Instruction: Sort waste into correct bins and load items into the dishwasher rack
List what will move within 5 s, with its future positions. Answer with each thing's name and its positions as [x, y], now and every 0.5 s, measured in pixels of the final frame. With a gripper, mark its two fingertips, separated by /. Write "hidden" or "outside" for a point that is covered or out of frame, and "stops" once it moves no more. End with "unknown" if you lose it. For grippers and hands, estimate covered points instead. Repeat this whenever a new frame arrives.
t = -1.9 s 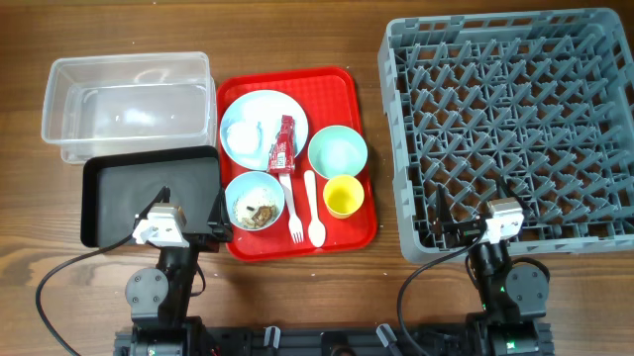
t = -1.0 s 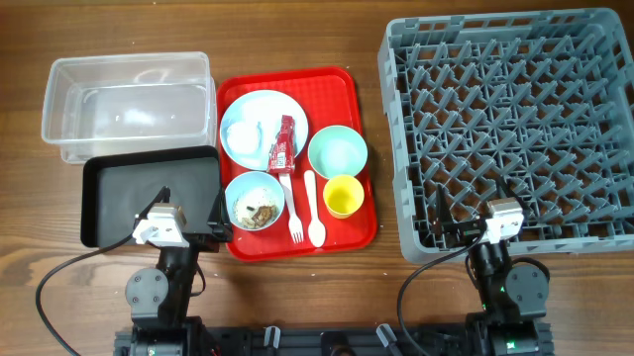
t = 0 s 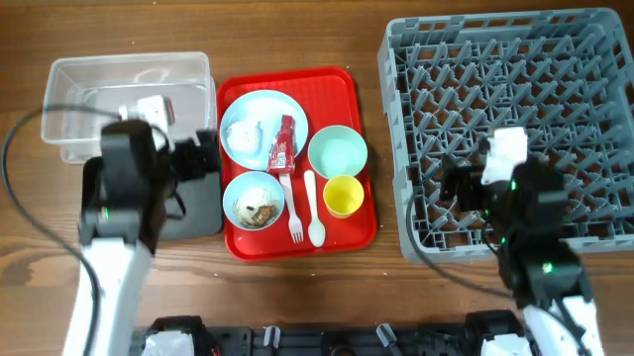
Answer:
crumpled white napkin: [244, 136] [244, 136] hidden hidden hidden [144, 114] [144, 114] hidden [144, 114] stops
red snack wrapper: [282, 145] [282, 145] [282, 145] [282, 145] [282, 145] [282, 145] [209, 127] [174, 114] stops
robot's left gripper: [165, 146]/[215, 136] [182, 104]/[231, 95] [234, 128]/[271, 128] [249, 133]/[250, 133] [166, 89]/[200, 79] [275, 138]/[298, 139] [203, 82]/[203, 82] [163, 111]/[186, 96] [274, 184]/[296, 182] [277, 193]/[292, 191] [281, 196]/[281, 196]

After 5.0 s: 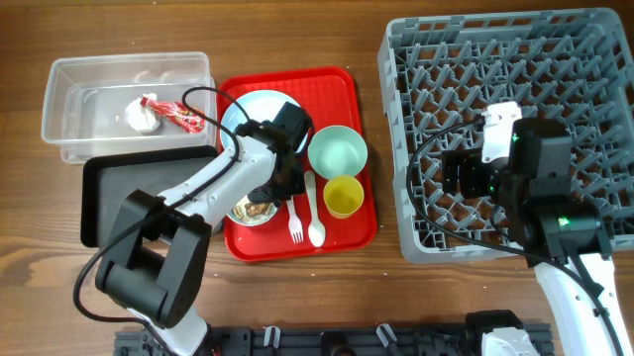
light blue bowl: [252, 197] [211, 181] [190, 174] [184, 168] [179, 160] [175, 156] [174, 159] [177, 157] [206, 150] [259, 131] [270, 127]
rice and food scraps: [254, 205] [210, 186] [182, 185] [176, 201] stops
robot's left gripper: [281, 196]/[281, 196] [250, 166]/[250, 166] [204, 163]/[204, 163] [181, 154]/[181, 154] [166, 142]/[166, 142] [157, 138]/[157, 138] [158, 140]/[158, 140] [165, 139]/[165, 139] [183, 132]/[183, 132] [281, 117]/[281, 117] [285, 148]/[306, 150]

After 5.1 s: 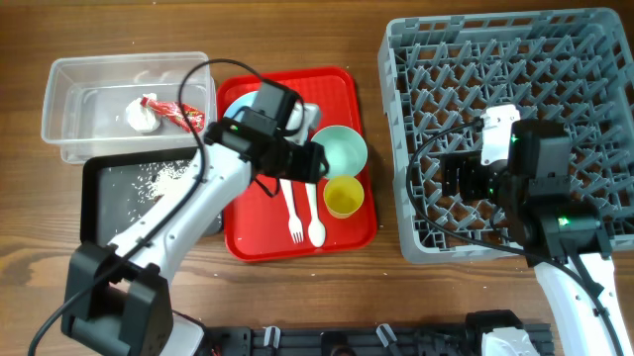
yellow cup: [343, 196] [331, 191] [343, 171] [355, 152] [367, 133] [424, 148] [481, 163] [491, 165] stops
mint green bowl: [338, 152] [338, 152] [338, 152] [338, 152] [338, 152] [338, 152] [338, 152] [338, 152] [338, 152] [363, 132] [479, 30]
robot's left gripper: [305, 164]/[325, 167] [320, 194]/[320, 194] [345, 121]/[345, 121] [369, 143]/[369, 143] [356, 138]/[363, 133] [249, 153]/[273, 145] [231, 149]/[258, 141] [210, 173]/[238, 164] [193, 177]/[227, 161] stops
robot's right gripper: [443, 158]/[498, 149] [443, 154]/[498, 145] [369, 155]/[385, 130] [371, 154]/[372, 127] [370, 147]/[375, 127] [473, 141]/[504, 147] [489, 156]/[520, 167] [428, 99]/[472, 98] [353, 150]/[372, 148] [379, 120]/[379, 120] [513, 15]/[514, 15]

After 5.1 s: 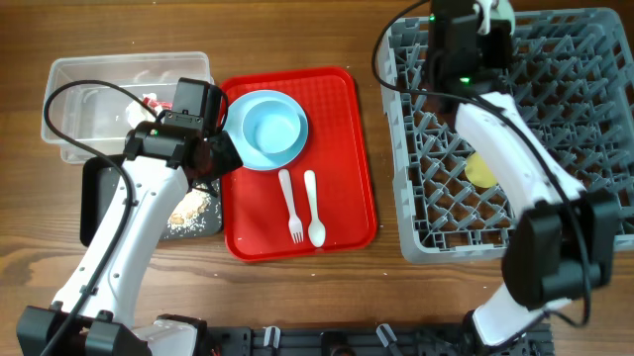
light blue bowl: [270, 127] [270, 127] [270, 127] [270, 127] [272, 128] [284, 133] hidden [519, 54] [516, 53] [521, 45] [482, 58]
mint green bowl: [494, 16] [452, 43] [436, 54] [417, 72] [417, 72] [417, 72] [417, 72] [417, 72] [417, 72] [417, 72] hidden
robot's left gripper: [193, 174]/[227, 158] [193, 174]/[227, 158] [193, 175]/[228, 158] [144, 191]/[187, 156] stops
robot's right gripper: [507, 26]/[508, 26] [471, 44]/[471, 44] [432, 68]/[437, 66] [327, 83]/[350, 75] [289, 132]/[305, 130] [321, 114]/[321, 114] [554, 14]/[555, 14] [532, 49]/[533, 49] [529, 50]/[529, 50] [535, 37]/[535, 37] [481, 55]/[483, 54]

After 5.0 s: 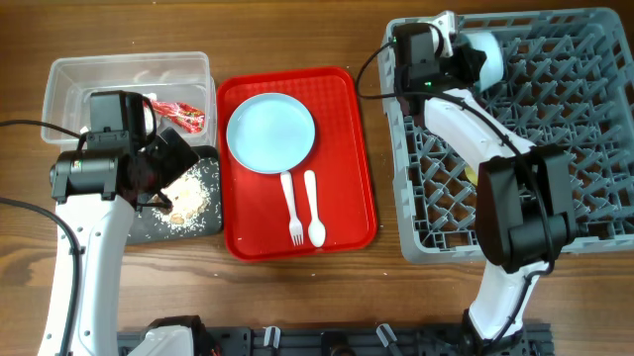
light blue bowl: [479, 59] hidden hidden hidden [464, 72] stops
white plastic spoon: [314, 210] [314, 210] [314, 210] [314, 210] [316, 208] [326, 198] [337, 187] [341, 187] [348, 187] [367, 184] [410, 159]
robot's right gripper: [478, 58]/[482, 57] [393, 86]/[421, 79] [310, 220]/[335, 214] [309, 238]/[334, 233] [306, 240]/[331, 236] [312, 239]/[326, 237] [360, 186]/[378, 185] [334, 200]/[357, 194] [336, 209]/[352, 205] [355, 204]/[369, 202] [411, 167]/[437, 165]

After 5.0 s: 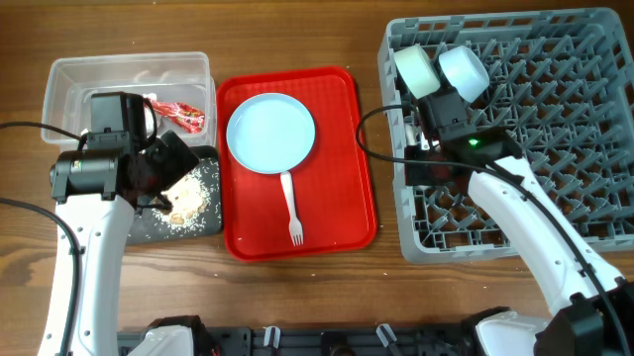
white plastic fork: [291, 209] [291, 209] [298, 207] [324, 196] [375, 172] [416, 155] hidden hidden hidden [415, 158] [415, 158]
light blue plate: [270, 133] [270, 133] [270, 133] [270, 133] [270, 133] [270, 133] [278, 137] [295, 142] [402, 111] [503, 83] [507, 91]
robot's left gripper: [143, 195]/[185, 158] [143, 195]/[185, 158] [116, 206]/[155, 165] stops
robot's right gripper: [411, 167]/[437, 165] [297, 180]/[323, 171] [291, 212]/[308, 207] [308, 211]/[312, 210] [422, 160]/[426, 160] [389, 123]/[412, 124] [300, 136]/[326, 135] [341, 152]/[342, 152] [450, 83]/[450, 83] [551, 101]/[551, 101] [497, 112]/[497, 112]

